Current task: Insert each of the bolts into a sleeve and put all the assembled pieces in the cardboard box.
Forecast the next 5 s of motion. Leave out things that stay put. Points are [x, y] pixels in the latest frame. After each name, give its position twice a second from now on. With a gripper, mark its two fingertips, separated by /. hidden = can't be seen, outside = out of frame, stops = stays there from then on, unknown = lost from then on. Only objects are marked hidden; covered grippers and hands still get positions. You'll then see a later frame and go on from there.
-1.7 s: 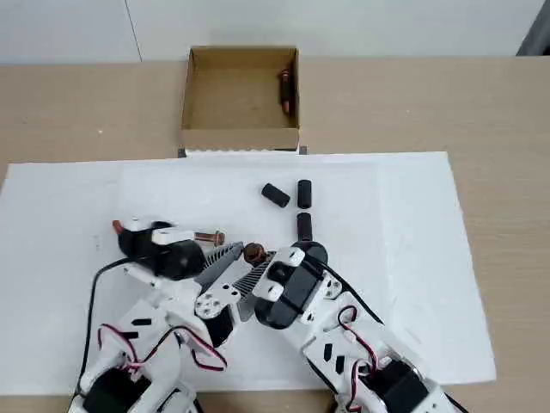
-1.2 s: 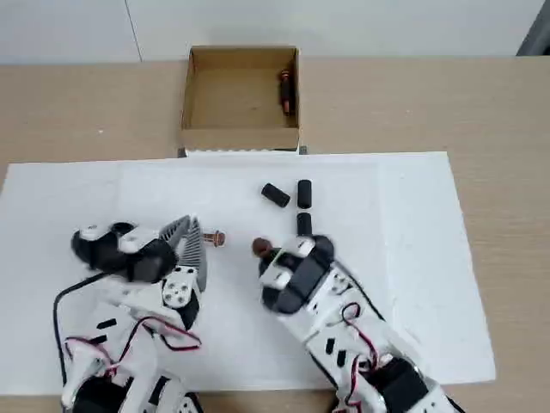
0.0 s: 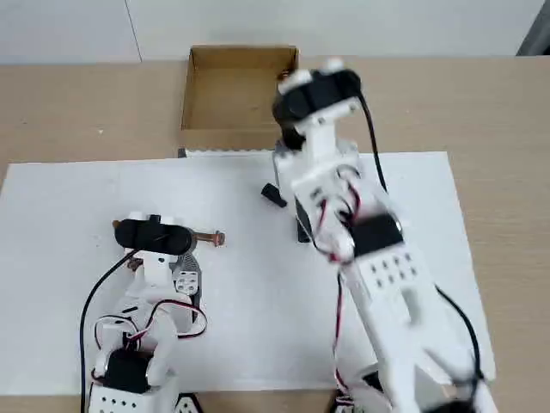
copper bolt: [292, 134] hidden hidden hidden hidden hidden [275, 109] stops
black sleeve: [293, 138] [271, 97] hidden hidden hidden hidden [273, 106] stops
right gripper: [281, 143]/[302, 136] [263, 104]/[282, 96] [257, 94]/[276, 84] [257, 102]/[279, 91] [260, 109]/[283, 98] [269, 125]/[292, 117] [278, 159]/[302, 153] [281, 185]/[308, 179] [284, 212]/[313, 206] [288, 228]/[315, 222] [293, 226]/[312, 223]

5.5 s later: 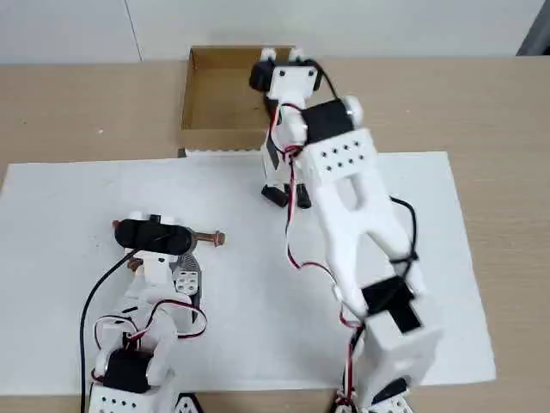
copper bolt: [196, 236] [196, 236] [196, 236] [196, 236] [196, 236] [196, 236] [196, 236] [196, 236] hidden hidden [229, 198]
left gripper: [182, 236]/[189, 237] [169, 226]/[176, 227] [157, 216]/[164, 217] [145, 206]/[153, 207] [170, 213]/[181, 227] [193, 222]/[201, 246] [202, 224]/[206, 247] [208, 228]/[210, 245] [213, 219]/[214, 232] [221, 200]/[222, 211] [236, 188]/[244, 195]
right gripper: [279, 184]/[300, 180] [314, 194]/[335, 192] [340, 224]/[362, 223] [366, 253]/[388, 254] [372, 260]/[396, 265] [371, 260]/[396, 265] [371, 260]/[395, 265] [371, 260]/[395, 265] [373, 259]/[398, 264] [377, 257]/[402, 263] [362, 257]/[386, 262]

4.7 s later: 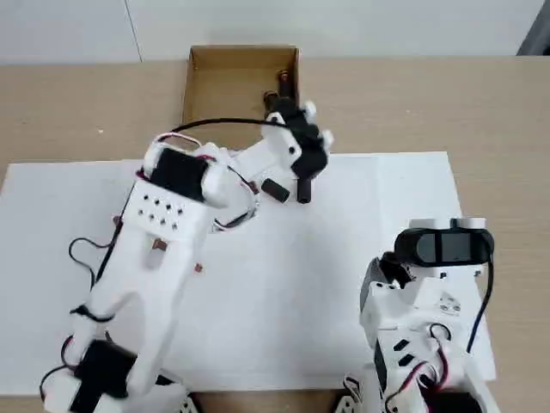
copper bolt: [230, 194] [228, 201] [225, 210] [219, 227] [226, 223] [237, 234] [248, 245] [259, 253] [268, 252] [277, 250] [307, 247]
black sleeve: [392, 265] [364, 260] [332, 256] [286, 257] [266, 258] [265, 259] [263, 259] [262, 260] hidden hidden [315, 250]
left gripper: [242, 184]/[247, 194] [233, 191]/[243, 196] [221, 200]/[236, 201] [203, 213]/[221, 209] [208, 212]/[228, 207] [221, 225]/[238, 224] [234, 239]/[249, 241] [242, 247]/[254, 252] [226, 237]/[236, 241] [209, 227]/[219, 229] [181, 225]/[190, 226]
right gripper: [378, 261]/[403, 267] [351, 254]/[375, 259] [320, 251]/[342, 252] [276, 257]/[296, 250] [256, 262]/[276, 251] [256, 264]/[274, 252] [255, 265]/[273, 253] [257, 266]/[274, 253] [264, 263]/[281, 250] [271, 260]/[289, 247] [296, 251]/[318, 245]

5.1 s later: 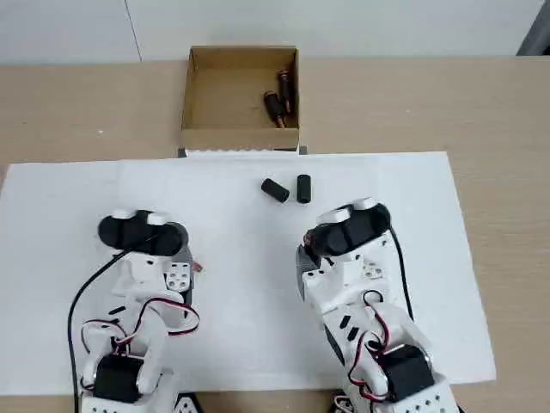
copper bolt: [315, 247] [305, 209] [280, 129] [266, 82] hidden hidden [261, 107] stops
black sleeve: [315, 250] [306, 213] [281, 133] [266, 84] hidden hidden [263, 111] stops
right gripper: [302, 250]/[325, 245] [292, 217]/[316, 211] [269, 138]/[291, 131] [251, 96]/[272, 89] [245, 103]/[268, 97] [247, 107]/[273, 98] [255, 123]/[280, 114] [284, 146]/[309, 141] [293, 164]/[317, 159] [296, 179]/[318, 174] [298, 194]/[320, 189]

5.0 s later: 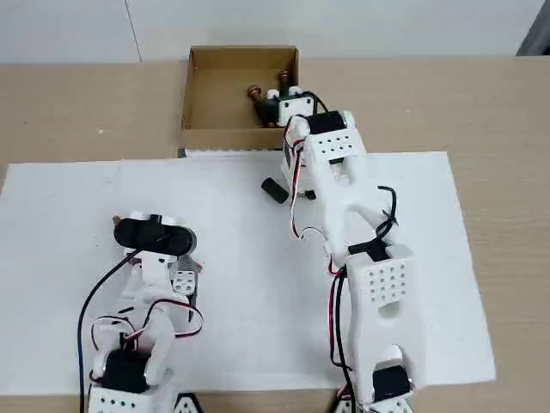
black sleeve: [308, 187] hidden hidden hidden hidden hidden hidden [428, 251] stops
left gripper: [181, 234]/[188, 235] [181, 234]/[188, 235] [181, 234]/[188, 235] [155, 229]/[162, 229] [112, 219]/[119, 219] [126, 231]/[136, 229] [139, 242]/[153, 239] [153, 249]/[172, 244] [153, 254]/[176, 243] [145, 258]/[167, 245] [154, 255]/[175, 243]
right gripper: [298, 194]/[320, 189] [306, 188]/[328, 183] [315, 181]/[335, 176] [349, 208]/[370, 206] [400, 257]/[421, 260] [407, 255]/[428, 259] [414, 253]/[435, 258] stops

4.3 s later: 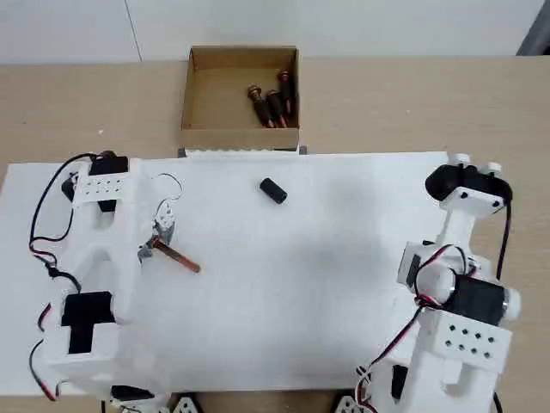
copper bolt: [173, 253] [176, 251] [179, 249] [182, 248] [185, 247] [203, 235] [204, 213] [192, 195] [192, 187] [216, 209] [229, 219]
black sleeve: [428, 250] [428, 250] [428, 250] [428, 250] [428, 250] [431, 245] [424, 238] [390, 233] [339, 233] [283, 245] [273, 249]
left gripper: [142, 259]/[163, 246] [151, 256]/[172, 244] [160, 253]/[180, 242] [167, 250]/[186, 240] [169, 245]/[184, 238] [188, 226]/[202, 220] [191, 192]/[205, 189] [181, 173]/[197, 172] [179, 174]/[198, 170] [196, 199]/[217, 191] [208, 208]/[230, 202]
right gripper: [417, 251]/[438, 256] [417, 251]/[438, 256] [417, 251]/[438, 256] [417, 251]/[438, 256] [417, 251]/[438, 256] [419, 247]/[441, 252] [412, 241]/[435, 244] [378, 239]/[401, 236] [328, 241]/[350, 234] [275, 254]/[294, 242] [265, 258]/[284, 244]

